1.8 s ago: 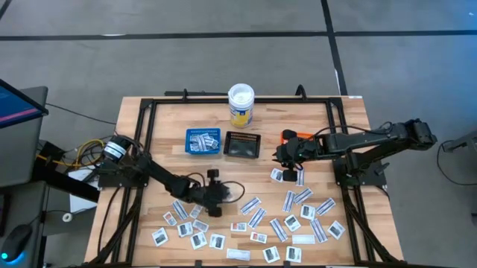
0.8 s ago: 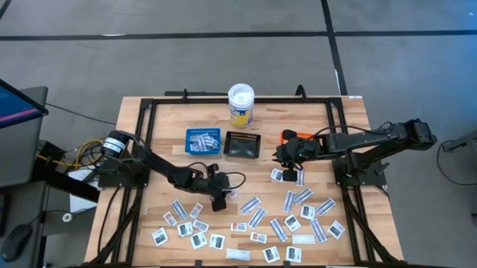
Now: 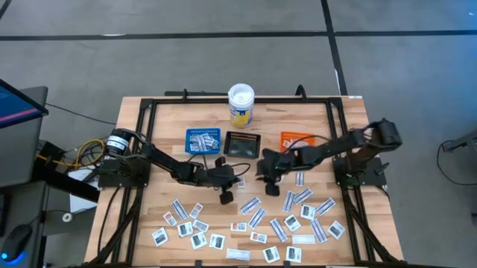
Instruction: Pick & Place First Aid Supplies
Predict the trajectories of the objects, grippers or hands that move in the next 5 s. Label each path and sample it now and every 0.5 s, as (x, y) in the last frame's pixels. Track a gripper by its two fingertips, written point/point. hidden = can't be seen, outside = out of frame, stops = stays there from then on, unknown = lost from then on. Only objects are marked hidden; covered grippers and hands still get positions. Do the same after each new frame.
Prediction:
small white and red packet: (241, 183) (243, 185) (245, 183) (248, 179) hidden hidden hidden hidden (294, 144) stops
robot's right gripper: (256, 180)/(255, 177) (244, 182)/(244, 179) (244, 184)/(244, 181) (245, 182)/(245, 182) (276, 147)/(276, 147) (297, 139)/(298, 138) (293, 141)/(295, 138) (288, 171)/(290, 166) (284, 175)/(286, 172) (280, 173)/(282, 169) (278, 175)/(279, 171)

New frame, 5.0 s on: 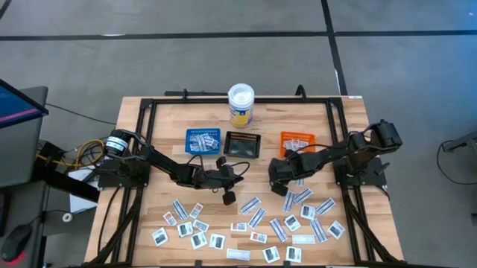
robot's right gripper: (278, 175)/(279, 171) (277, 176)/(277, 175) (273, 177)/(273, 177) (272, 183)/(271, 175) (273, 180)/(272, 171) (272, 181)/(272, 172) (272, 181)/(272, 179) (272, 179)/(272, 179) (273, 191)/(272, 186) (273, 193)/(270, 181) (272, 190)/(270, 179)

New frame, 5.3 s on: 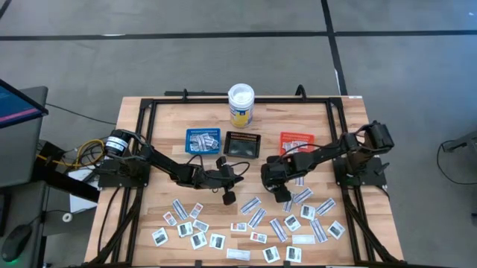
square white and black packet: (271, 183) (271, 183) hidden hidden hidden (237, 149) stops
robot's right gripper: (273, 190)/(271, 179) (271, 188)/(270, 181) (267, 185)/(267, 182) (251, 151)/(252, 147) (249, 148)/(249, 139) (266, 157)/(265, 147) (295, 174)/(295, 165) (302, 184)/(302, 176) (301, 182)/(301, 172) (298, 186)/(297, 180) (290, 186)/(290, 184)

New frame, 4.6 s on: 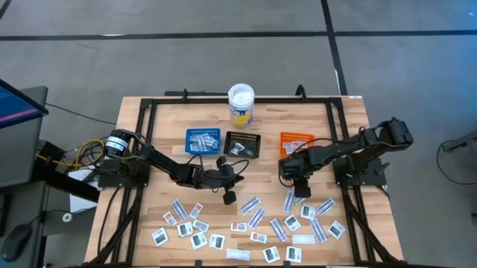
robot's right gripper: (297, 186)/(297, 181) (290, 185)/(290, 185) (262, 171)/(262, 171) (251, 171)/(251, 171) (250, 173)/(250, 172) (247, 172)/(247, 172) (251, 174)/(251, 170) (253, 190)/(251, 179) (249, 189)/(247, 178) (249, 184)/(248, 176) (250, 180)/(249, 170)

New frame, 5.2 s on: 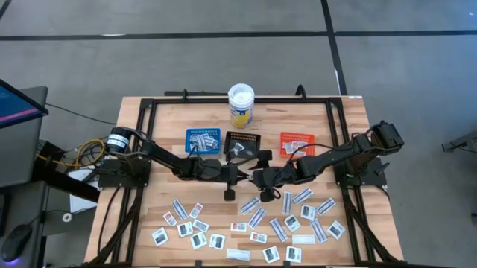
blue-striped wrapped bandage: (250, 177) (250, 178) (249, 177) (249, 177) (249, 177) (249, 177) (248, 176) (249, 176) (249, 175) (242, 161) (217, 144)
robot's left gripper: (251, 177)/(251, 177) (250, 177)/(250, 177) (250, 176)/(250, 177) (250, 176)/(250, 177) (250, 176)/(250, 177) (250, 176)/(250, 177) (250, 176)/(250, 176) (250, 176)/(250, 176) (250, 176)/(250, 176) (244, 160)/(244, 160) (215, 148)/(215, 148)
robot's right gripper: (249, 180)/(249, 170) (250, 180)/(249, 173) (249, 179)/(248, 174) (249, 177)/(249, 176) (249, 178)/(249, 175) (248, 176)/(248, 176) (247, 177)/(247, 174) (251, 175)/(251, 174) (253, 176)/(253, 172) (267, 171)/(267, 167) (266, 170)/(266, 167)

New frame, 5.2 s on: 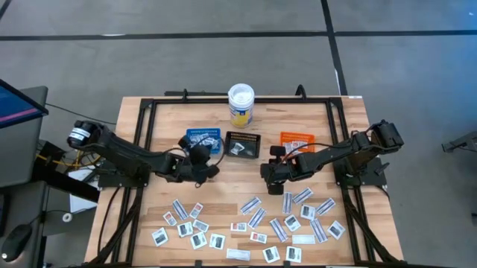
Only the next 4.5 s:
blue-striped wrapped bandage: (250, 205) (250, 205) (250, 205) (250, 205) (250, 205) (250, 205) (249, 205) (249, 205) (248, 196) (248, 182)
robot's left gripper: (212, 144)/(212, 144) (205, 138)/(206, 139) (226, 150)/(227, 151) stops
robot's right gripper: (265, 170)/(265, 167) (265, 170)/(265, 167) (258, 177)/(258, 173) (257, 197)/(256, 194) (253, 196)/(252, 192) (259, 200)/(258, 197) (257, 201)/(255, 194) (257, 201)/(256, 195) (254, 200)/(254, 198) (252, 185)/(252, 185)

